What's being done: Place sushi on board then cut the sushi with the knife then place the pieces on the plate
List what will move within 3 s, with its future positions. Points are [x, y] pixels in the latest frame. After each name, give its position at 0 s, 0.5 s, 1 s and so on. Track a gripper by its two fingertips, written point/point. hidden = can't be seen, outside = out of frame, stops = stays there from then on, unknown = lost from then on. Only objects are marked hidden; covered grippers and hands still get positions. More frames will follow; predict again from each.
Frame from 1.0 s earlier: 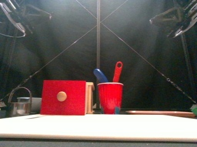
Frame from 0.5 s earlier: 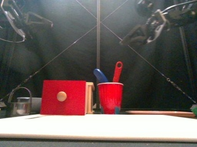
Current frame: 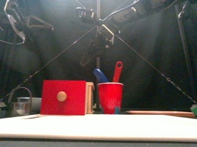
green toy sushi roll: hidden hidden hidden hidden [68, 80] [83, 69] [102, 54]
left gripper: [53, 29]/[54, 29] [52, 31]/[53, 32] [52, 33]/[53, 34] [51, 35]/[53, 35] stops
right gripper: [82, 64]/[83, 65] [75, 76]/[77, 78] [72, 82]/[75, 83] [70, 81]/[73, 83] [69, 74]/[71, 76] [83, 59]/[85, 61] [102, 44]/[103, 46]

